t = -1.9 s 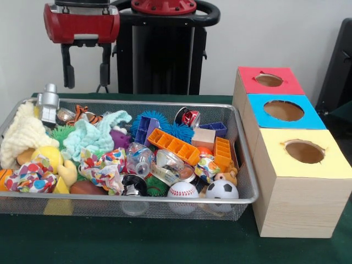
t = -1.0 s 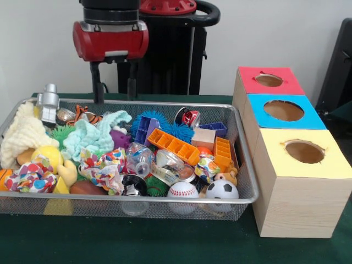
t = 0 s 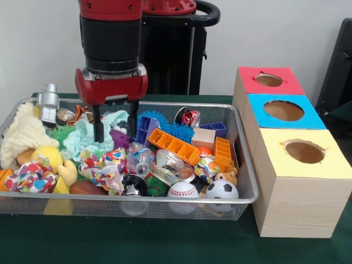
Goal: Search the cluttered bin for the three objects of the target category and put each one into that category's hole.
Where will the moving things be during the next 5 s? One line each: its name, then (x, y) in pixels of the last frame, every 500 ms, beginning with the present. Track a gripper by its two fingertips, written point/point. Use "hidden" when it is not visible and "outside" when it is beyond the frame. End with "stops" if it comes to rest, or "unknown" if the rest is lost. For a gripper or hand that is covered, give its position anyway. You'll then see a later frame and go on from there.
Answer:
crumpled polka-dot paper: (103, 170) (103, 170) (103, 170) (104, 170) (106, 172) (107, 173) (106, 173) (109, 172) (109, 173) (107, 173) (117, 167)
gripper: (126, 136)/(103, 141) (117, 155)/(94, 159) (108, 160)/(86, 165) (107, 164)/(86, 168) (114, 166)/(93, 171) (113, 166)/(92, 171) (112, 166)/(91, 170) (109, 166)/(94, 170) (102, 168)/(102, 168) (99, 173)/(99, 173) (98, 168)/(98, 168)

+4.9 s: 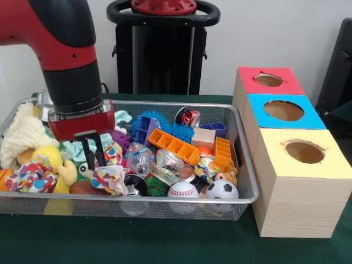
crumpled polka-dot paper: (109, 170) (145, 155) (177, 142) (201, 133) (222, 125) (243, 120) (260, 120) (285, 121) (314, 121) (322, 125) (311, 133)
gripper: (97, 171)/(96, 171) (124, 156)/(124, 156) (163, 140)/(163, 140) (187, 131)/(187, 131) (208, 125)/(208, 125) (230, 117)/(230, 117) (245, 119)/(245, 119) (269, 120)/(269, 120) (299, 119)/(299, 119) (310, 121)/(310, 121) (297, 131)/(297, 131)

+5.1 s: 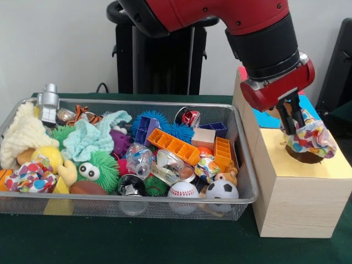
crumpled polka-dot paper: (309, 135) (301, 147) (296, 147) (295, 146) (300, 147) (316, 147) (325, 147) (317, 147) stops
gripper: (294, 132)/(294, 132) (288, 142)/(288, 142) (275, 157)/(275, 157) (276, 158)/(276, 158) (278, 157)/(278, 157) (300, 150)/(300, 150) (310, 147)/(310, 147) (301, 149)/(301, 149) stops

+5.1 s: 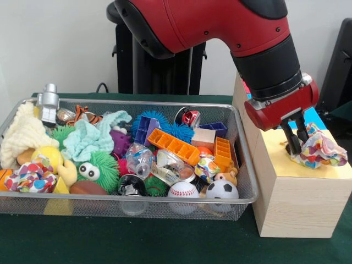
crumpled polka-dot paper: (318, 147) (316, 145) (306, 144) (306, 144) (306, 144) (313, 142) (315, 142) (319, 137) (316, 141) (314, 144) (314, 144)
gripper: (301, 151)/(301, 151) (299, 151)/(299, 151) (293, 148)/(293, 148) (293, 148)/(293, 148) (293, 148)/(293, 148) (300, 146)/(293, 150) (302, 145)/(293, 150) (306, 135)/(290, 143) (311, 123)/(290, 134) stops

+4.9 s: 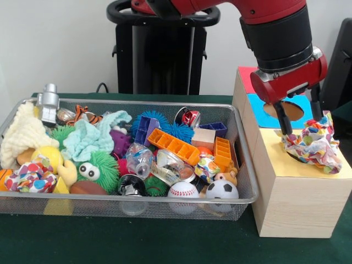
crumpled polka-dot paper: (314, 144) (314, 144) (314, 144) (314, 144) (314, 143) (316, 143) (320, 144) stops
gripper: (312, 122)/(290, 132) (302, 127)/(302, 127) (302, 127)/(302, 127) (298, 127)/(298, 127) (284, 132)/(284, 132) (282, 139)/(282, 139) (295, 136)/(295, 136) (295, 135)/(295, 135) (296, 131)/(296, 131) (294, 122)/(294, 122) (285, 125)/(285, 125)

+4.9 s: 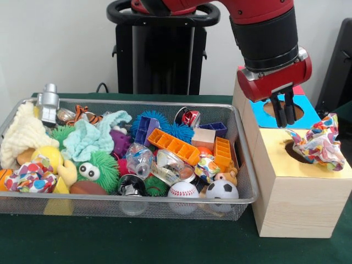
crumpled polka-dot paper: (320, 143) (320, 143) (320, 143) (320, 143) (319, 144) (318, 145) (316, 146) (309, 144) (298, 138) (277, 128) (247, 147)
gripper: (285, 125)/(285, 125) (283, 125)/(283, 125) (288, 125)/(288, 125) (302, 126)/(302, 126) (317, 137)/(317, 137) (322, 148)/(322, 148) (319, 152)/(319, 152) (310, 152)/(310, 152) (289, 146)/(289, 146) (264, 140)/(264, 140) (234, 143)/(234, 143)

